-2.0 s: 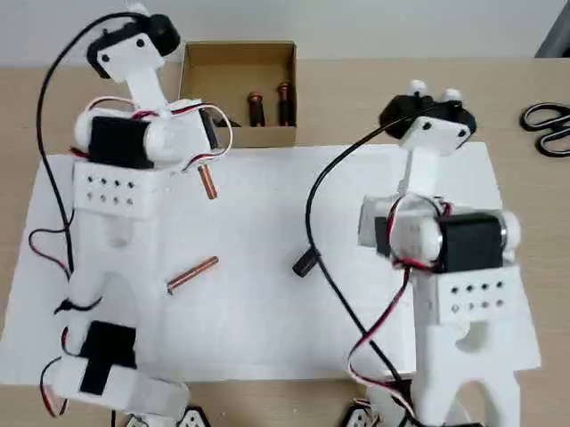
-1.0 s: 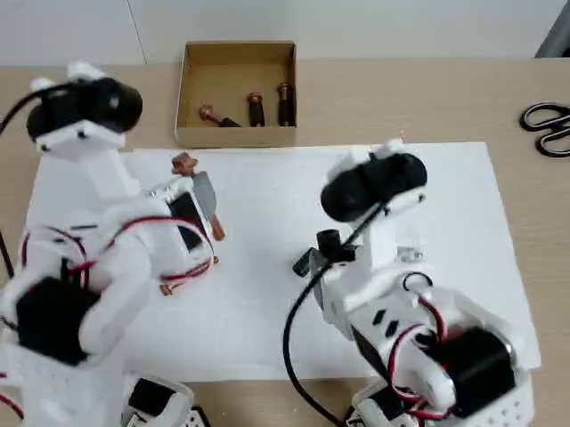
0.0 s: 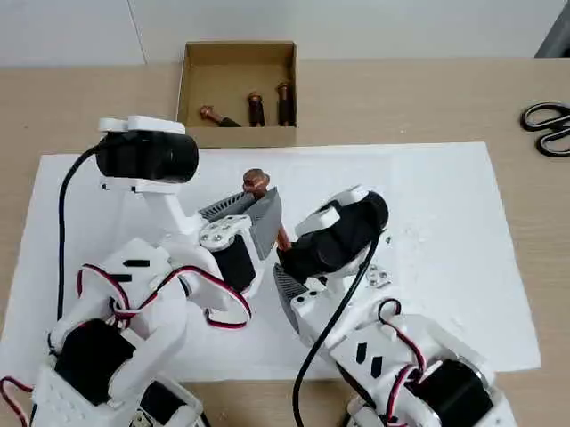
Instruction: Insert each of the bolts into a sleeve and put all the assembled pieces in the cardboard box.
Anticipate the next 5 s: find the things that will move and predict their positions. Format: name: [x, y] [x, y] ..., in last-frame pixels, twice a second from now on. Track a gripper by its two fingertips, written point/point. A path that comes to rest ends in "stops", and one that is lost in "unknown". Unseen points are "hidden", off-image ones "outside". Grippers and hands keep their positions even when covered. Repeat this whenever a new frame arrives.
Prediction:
copper bolt: [270, 211] [275, 223] [280, 235] [284, 244] [285, 247] [287, 251] hidden hidden hidden [334, 208] [333, 200]
black sleeve: [291, 262] [291, 261] [290, 259] [289, 258] hidden hidden hidden hidden [308, 245] [323, 221] [333, 198]
left gripper: [253, 193]/[275, 187] [258, 205]/[281, 202] [263, 218]/[287, 216] [267, 224]/[290, 227] [270, 222]/[291, 233] [274, 220]/[291, 238] [249, 204]/[264, 221] [204, 180]/[218, 190] [160, 156]/[172, 158] [141, 149]/[154, 149] [141, 152]/[153, 151]
right gripper: [276, 265]/[304, 258] [276, 265]/[303, 256] [277, 265]/[303, 255] [277, 264]/[303, 253] [278, 262]/[304, 251] [279, 260]/[304, 250] [283, 256]/[308, 247] [288, 252]/[313, 244] [293, 247]/[318, 241] [309, 225]/[335, 221] [318, 204]/[344, 201]

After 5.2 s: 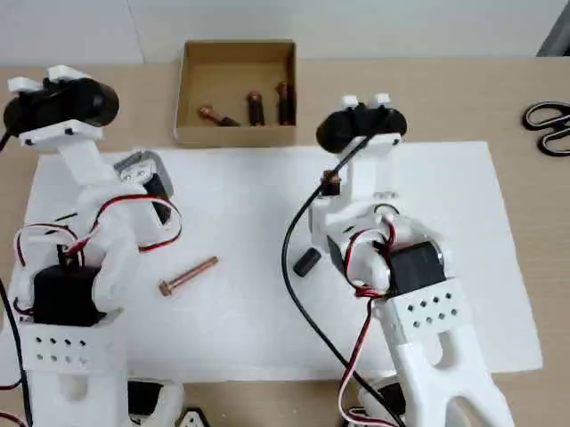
copper bolt: [333, 195] [333, 192] [312, 143] [289, 100] hidden hidden hidden hidden hidden hidden [272, 107]
black sleeve: [332, 193] [332, 190] [311, 142] [288, 98] hidden hidden hidden hidden hidden hidden hidden
left gripper: [141, 152]/[153, 151] [141, 152]/[153, 151] [144, 164]/[157, 163] [145, 169]/[158, 169] [147, 177]/[160, 177] [149, 185]/[161, 185] [147, 187]/[159, 187] [142, 183]/[155, 183] [140, 191]/[153, 191] [138, 199]/[151, 198] [138, 205]/[151, 204]
right gripper: [318, 199]/[344, 197] [318, 196]/[344, 194] [299, 147]/[321, 144] [278, 102]/[297, 98] [269, 99]/[288, 95] [262, 106]/[282, 101] [257, 98]/[279, 93] [252, 81]/[278, 75] [258, 95]/[285, 89] [264, 110]/[292, 103] [271, 138]/[298, 129]

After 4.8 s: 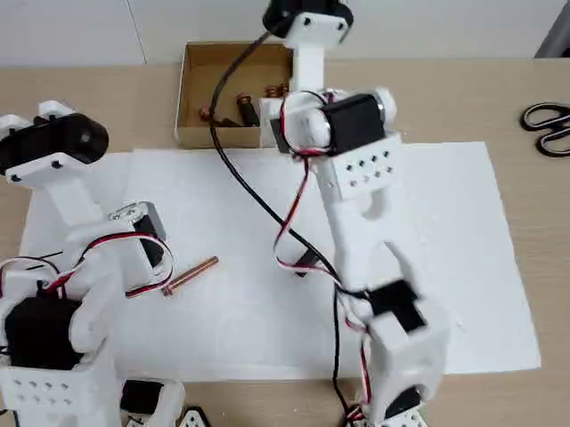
left gripper: [137, 204]/[150, 203] [140, 207]/[153, 206] [143, 210]/[156, 210] [146, 212]/[158, 212] [145, 213]/[158, 213] [149, 217]/[161, 217] [148, 216]/[161, 216] [148, 215]/[160, 215] [148, 214]/[160, 214] [148, 214]/[160, 214] [151, 220]/[163, 220]
right gripper: [268, 118]/[297, 112] [276, 167]/[301, 156] [285, 216]/[306, 199] [293, 257]/[309, 235] [299, 270]/[307, 242] [300, 270]/[305, 244] [302, 270]/[305, 246] [304, 271]/[305, 247] [306, 272]/[305, 249] [306, 272]/[305, 249] [311, 272]/[304, 255]

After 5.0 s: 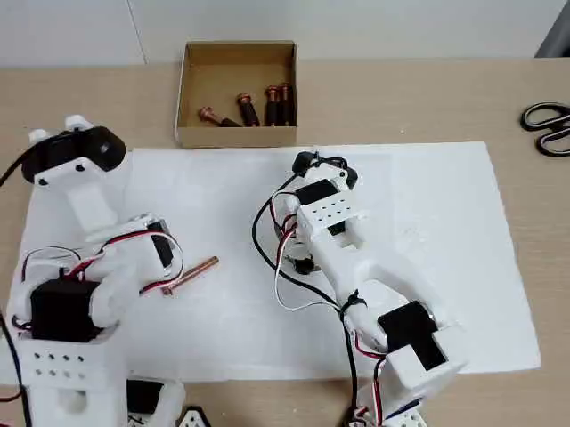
black sleeve: [308, 264] [311, 242] [328, 220] [351, 233] [357, 252] [358, 258] [358, 258] [362, 269] [359, 269] stops
left gripper: [151, 220]/[163, 220] [140, 195]/[153, 194] [109, 168]/[120, 165] [93, 197]/[104, 196] [110, 211]/[120, 211] [162, 223]/[172, 226] [179, 253]/[188, 259] [175, 275]/[183, 289] [169, 276]/[180, 295] [173, 271]/[184, 289] [176, 272]/[185, 287]
right gripper: [311, 272]/[304, 255] [312, 250]/[307, 233] [323, 227]/[328, 211] [343, 239]/[353, 223] [349, 257]/[359, 243] [349, 262]/[360, 248] [349, 262]/[360, 248] [355, 276]/[361, 260] [353, 276]/[358, 259] stops

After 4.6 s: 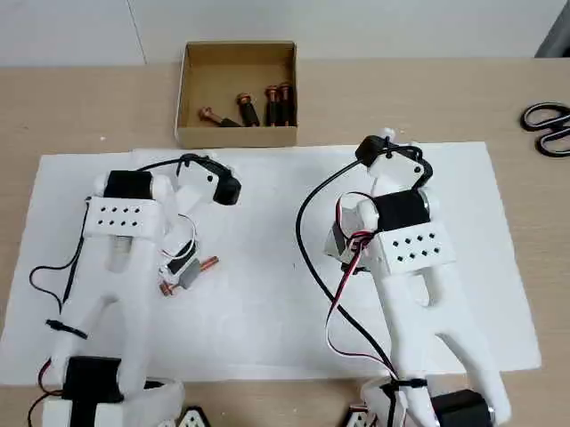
copper bolt: [189, 276] [189, 277] [190, 278] [191, 278] [182, 265] [191, 261] [207, 254] stops
left gripper: [175, 270]/[185, 287] [176, 272]/[186, 287] [178, 275]/[186, 287] [179, 278]/[186, 287] [173, 266]/[181, 273] [180, 262]/[186, 270] [190, 254]/[193, 263] [190, 238]/[191, 257] [191, 221]/[192, 239] [185, 199]/[198, 201] [183, 239]/[198, 229]

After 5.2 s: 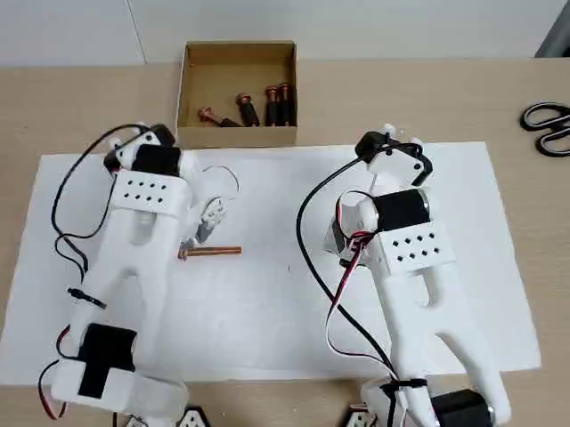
copper bolt: [208, 252] [208, 252] [208, 252] [208, 252] [208, 258] [208, 263] [206, 262] [201, 249] [189, 213] [179, 170] [171, 180]
black sleeve: [355, 262] [355, 262] [355, 262] [355, 262] [355, 262] [355, 262] [355, 261] [355, 261] [361, 256] [363, 240] [334, 256]
left gripper: [183, 254]/[198, 240] [181, 261]/[197, 243] [178, 268]/[196, 245] [176, 275]/[195, 247] [181, 272]/[195, 251] [185, 269]/[195, 254] [187, 261]/[195, 251] [186, 246]/[194, 237] [178, 203]/[189, 197] [169, 159]/[182, 154] [162, 169]/[183, 164]
right gripper: [348, 268]/[355, 252] [348, 268]/[355, 252] [348, 268]/[355, 252] [348, 268]/[355, 252] [348, 268]/[355, 252] [348, 268]/[355, 252] [348, 268]/[355, 252] [348, 267]/[355, 251] [351, 260]/[364, 249] [350, 243]/[374, 243] [320, 262]/[347, 258]

